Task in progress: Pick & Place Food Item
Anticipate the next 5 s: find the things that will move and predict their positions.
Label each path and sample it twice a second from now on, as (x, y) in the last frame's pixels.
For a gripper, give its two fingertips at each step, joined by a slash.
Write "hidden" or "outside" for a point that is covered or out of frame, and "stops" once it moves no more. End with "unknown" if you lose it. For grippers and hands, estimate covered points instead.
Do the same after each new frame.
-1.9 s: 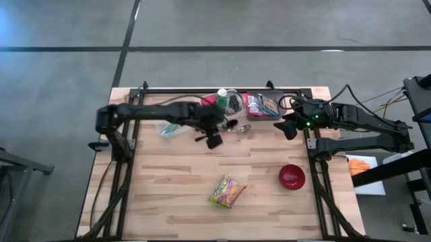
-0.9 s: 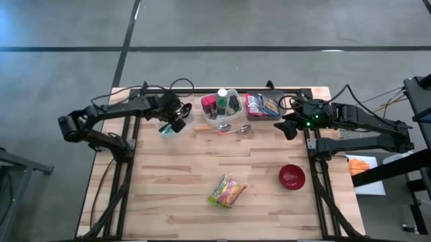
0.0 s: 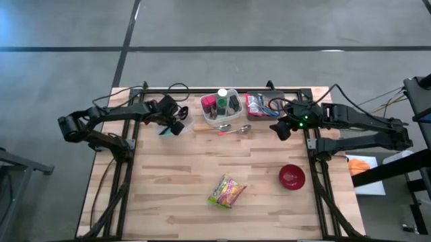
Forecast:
spoon with wooden handle: (212, 128) (212, 128) (212, 128) (212, 128) (212, 128) (212, 128) (212, 128) (212, 128) (213, 131) (215, 137) (215, 139)
robot's left gripper: (175, 122)/(175, 122) (174, 122)/(174, 122) (174, 122)/(179, 126) (186, 109)/(192, 117) (202, 120)/(205, 128) (204, 123)/(205, 132) (205, 125)/(206, 135) (205, 128)/(205, 137) (204, 135)/(205, 141) (207, 143)/(207, 143) (205, 145)/(205, 146)

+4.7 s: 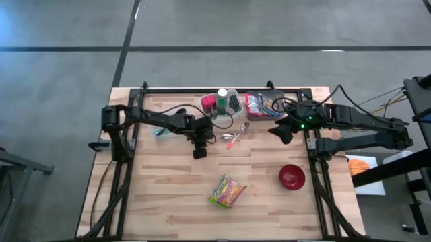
clear tub of spice jars: (222, 106) (222, 106) (222, 106) (222, 106) (222, 106) (222, 106) (223, 106) (223, 106) (226, 110) (228, 114) (228, 114)
robot's left gripper: (205, 145)/(205, 145) (209, 144)/(209, 144) (220, 133)/(221, 142) (220, 132)/(222, 141) (221, 136)/(222, 142) (220, 136)/(221, 145) (219, 136)/(219, 146) (219, 140)/(219, 146) (217, 136)/(219, 144) (218, 132)/(221, 142) (211, 139)/(213, 148)
robot's right gripper: (268, 131)/(274, 124) (268, 135)/(273, 127) (268, 138)/(273, 130) (268, 140)/(273, 132) (268, 140)/(273, 132) (268, 140)/(273, 132) (268, 140)/(273, 132) (268, 140)/(273, 132) (269, 144)/(273, 136) stops

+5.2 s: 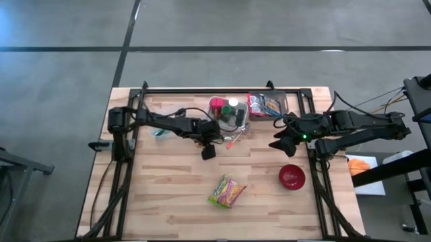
spoon with wooden handle: (215, 141) (215, 141) (217, 147) (220, 153) (220, 158) (218, 161) (220, 163) (220, 164) (220, 164) (217, 160) (200, 133)
robot's left gripper: (212, 138)/(214, 148) (208, 144)/(210, 152) (208, 159)/(209, 164) (208, 161)/(209, 161) (208, 164)/(208, 164) (208, 162)/(208, 163) (212, 160)/(212, 160) (223, 157)/(223, 165) (222, 162)/(221, 167) (219, 163)/(218, 163) (209, 145)/(209, 145)

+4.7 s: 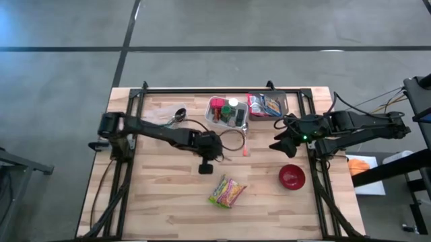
spoon with wooden handle: (215, 155) (190, 118) (170, 121) (170, 125) stops
robot's left gripper: (217, 158)/(217, 158) (197, 130)/(197, 130) (173, 116)/(173, 116) (173, 124)/(173, 124) (173, 124)/(173, 124) (173, 125)/(173, 125) (173, 122)/(178, 125) (181, 121)/(187, 125) (180, 121)/(186, 125) stops
robot's right gripper: (269, 147)/(273, 139) (269, 147)/(273, 139) (269, 147)/(273, 139) (270, 149)/(274, 141) (269, 149)/(274, 141) (269, 149)/(274, 141) (265, 142)/(272, 137) (249, 140)/(260, 137) (244, 142)/(257, 138) (238, 139)/(250, 134) (240, 141)/(246, 138)

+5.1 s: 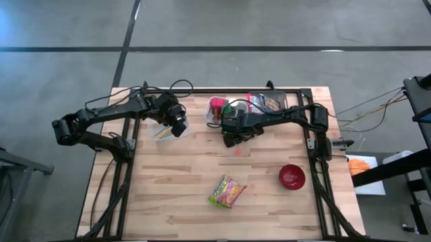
spoon with orange handle: (242, 138) (245, 144) (249, 149) (246, 147) (235, 134) (228, 128) (226, 127) (224, 127) (223, 128) (222, 129) (212, 129)
robot's left gripper: (178, 122)/(183, 128) (177, 123)/(182, 129) (178, 126)/(183, 131) (189, 128)/(194, 131) (211, 121)/(213, 123) (215, 127)/(216, 131) (219, 130)/(220, 136) (226, 127)/(227, 135) (226, 132)/(226, 132) (226, 133)/(226, 133) (224, 136)/(224, 136)
robot's right gripper: (241, 141)/(245, 139) (243, 146)/(243, 146) (249, 151)/(249, 151) (248, 146)/(248, 146) (232, 133)/(232, 133) (225, 124)/(225, 124) (222, 122)/(222, 122) (221, 122)/(221, 122) (220, 123)/(220, 123) (220, 124)/(220, 124) (218, 128)/(220, 124)

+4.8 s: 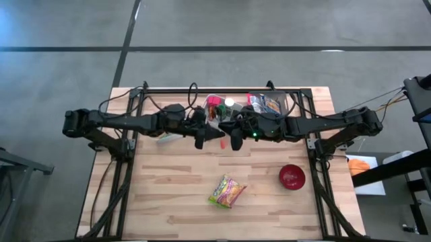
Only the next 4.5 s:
spoon with orange handle: (221, 130) (199, 128) (178, 125) (169, 126) (168, 128) (169, 128) (170, 128) (170, 128) (168, 124) (168, 123)
robot's left gripper: (225, 134)/(225, 134) (216, 136)/(216, 136) (174, 128)/(174, 128) (167, 125)/(167, 125) (165, 128)/(165, 128) (165, 132)/(165, 132) (165, 132)/(165, 132) (164, 129)/(166, 131) (164, 124)/(169, 130) (164, 123)/(170, 130)
robot's right gripper: (219, 126)/(220, 125) (220, 130)/(224, 124) (232, 151)/(238, 146) (238, 164)/(243, 159) (241, 175)/(246, 170) (245, 181)/(252, 178) (243, 184)/(249, 182) (242, 188)/(249, 187) (240, 189)/(248, 188) (236, 191)/(243, 190)

